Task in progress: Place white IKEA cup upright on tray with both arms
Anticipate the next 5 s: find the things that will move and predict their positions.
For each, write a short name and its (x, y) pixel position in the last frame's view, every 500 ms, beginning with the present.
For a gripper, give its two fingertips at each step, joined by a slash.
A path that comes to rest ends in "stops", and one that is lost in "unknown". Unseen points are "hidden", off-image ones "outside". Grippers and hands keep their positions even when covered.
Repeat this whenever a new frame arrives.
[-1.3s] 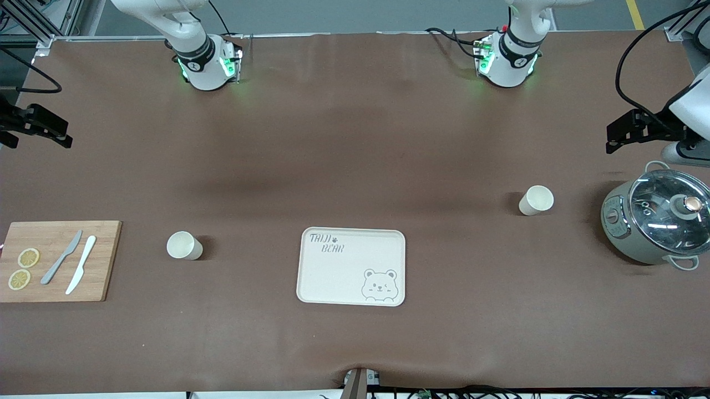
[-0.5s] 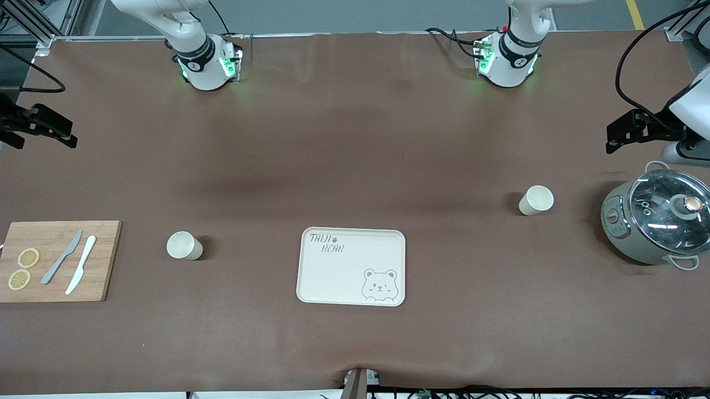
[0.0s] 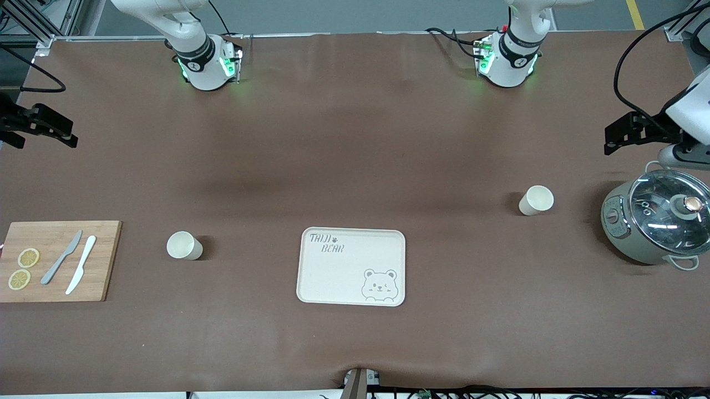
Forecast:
robot's left gripper: (607, 151)/(659, 157) (573, 172)/(617, 178) (551, 175)/(591, 181) (536, 179)/(572, 185) (526, 184)/(560, 189) (517, 189)/(549, 194) (509, 195)/(540, 200) (505, 196)/(534, 200) (507, 195)/(536, 199) (508, 195)/(537, 198) (513, 198)/(530, 200)

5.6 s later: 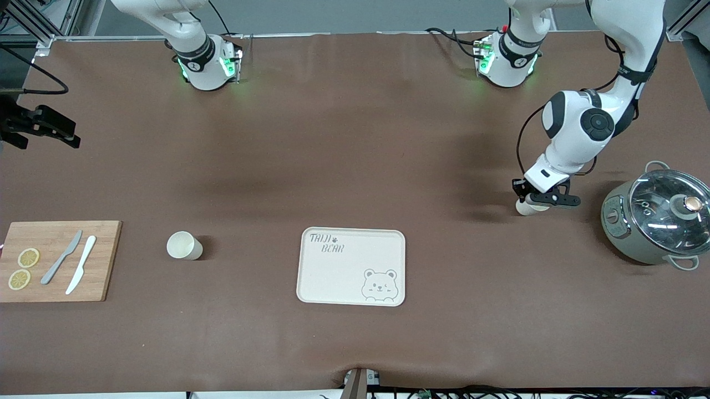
white cup: (532, 202) (534, 203) (524, 201) (507, 195) hidden hidden hidden (430, 218) (418, 222) (402, 227) (392, 231)
robot's left gripper: (522, 200)/(523, 200) (522, 202)/(524, 202) (518, 196)/(519, 196) (498, 189)/(500, 189) (485, 196)/(487, 196) (459, 200)/(460, 200) (438, 211)/(439, 211) (420, 220)/(421, 220) (401, 228)/(402, 228) (382, 232)/(384, 232) (377, 237)/(379, 237)

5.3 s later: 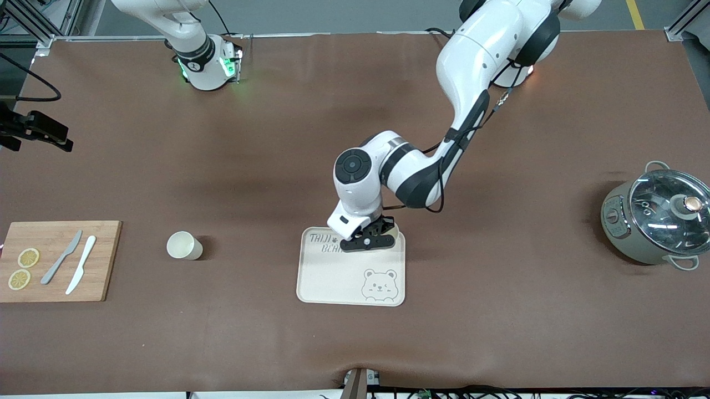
robot's left gripper: (371, 236)/(372, 236) (369, 239)/(370, 239) (369, 243)/(370, 243) (369, 246)/(371, 246) (369, 246)/(370, 246) (366, 247)/(373, 246) (365, 247)/(375, 246) (363, 247)/(377, 246) (369, 246)/(384, 244) (373, 239)/(389, 237) (381, 226)/(398, 223)

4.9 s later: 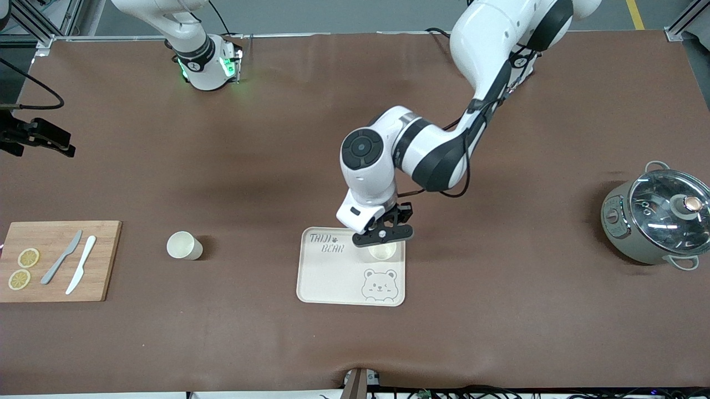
robot's left gripper: (377, 228)/(394, 226) (439, 217)/(461, 215) (516, 222)/(541, 222) (573, 232)/(600, 233) (611, 229)/(637, 229) (618, 203)/(645, 202) (619, 187)/(646, 187) (632, 173)/(657, 170) (622, 165)/(647, 163) (618, 164)/(641, 162) (613, 161)/(637, 159)
robot's right gripper: (24, 152)/(72, 153) (24, 152)/(72, 153) (23, 154)/(71, 155) (9, 170)/(59, 164) (15, 213)/(63, 206) (55, 262)/(98, 255) (100, 271)/(136, 265) (117, 262)/(151, 256) (128, 261)/(161, 254) (131, 261)/(163, 254) (135, 260)/(167, 253)

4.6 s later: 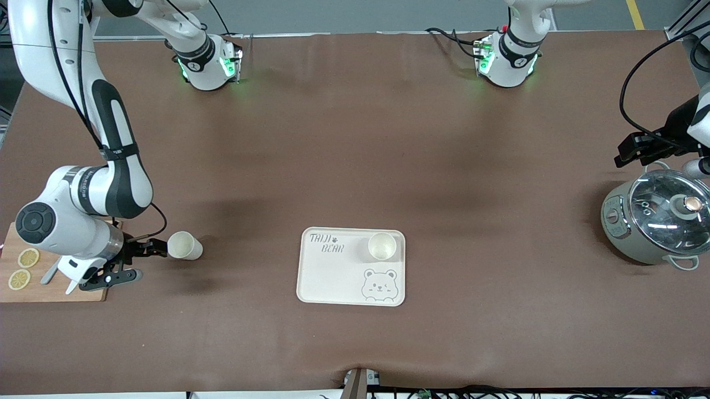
white cup: (184, 246) (184, 246) (184, 246) (184, 246) (184, 246) (184, 246) (183, 247) (181, 248) (180, 247) (176, 240) (167, 226)
robot's left gripper: (617, 164)/(641, 162) (612, 161)/(636, 159) (608, 159)/(632, 157) (608, 159)/(633, 157) (605, 160)/(641, 157) stops
robot's right gripper: (131, 261)/(163, 254) (136, 260)/(167, 253) (141, 256)/(172, 248) (147, 254)/(177, 246) (148, 254)/(178, 247) (156, 254)/(177, 249) (162, 253)/(174, 250) (168, 252)/(170, 251) (169, 252)/(170, 251) (161, 244)/(161, 244) (139, 225)/(140, 225)

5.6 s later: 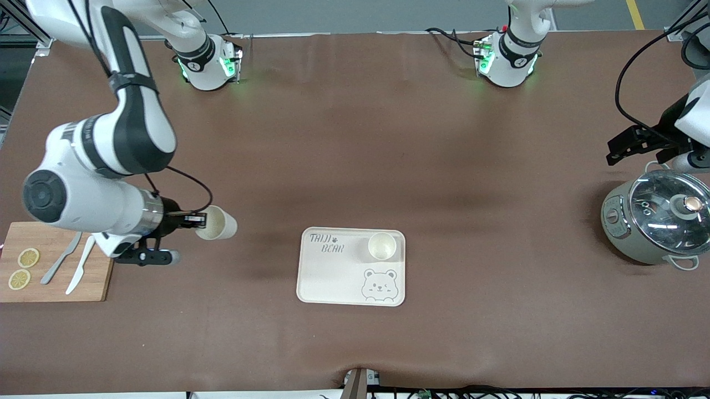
white cup: (215, 224) (262, 224) (301, 231) (309, 244) (310, 254) (311, 259) stops
robot's left gripper: (611, 162)/(657, 160) (614, 160)/(661, 159) (609, 160)/(656, 159) (607, 158)/(654, 157) (606, 156)/(652, 156) (605, 156)/(652, 156) (603, 157)/(650, 157) (603, 157)/(649, 157) (596, 156)/(643, 157) stops
robot's right gripper: (203, 223)/(204, 223) (248, 222)/(249, 222) (304, 226)/(305, 226) (298, 244)/(299, 245) (299, 252)/(300, 253) (301, 256)/(301, 256) (304, 257)/(305, 257) (299, 256)/(310, 259) (289, 252)/(317, 261) (285, 251)/(314, 261) (245, 222)/(281, 232)

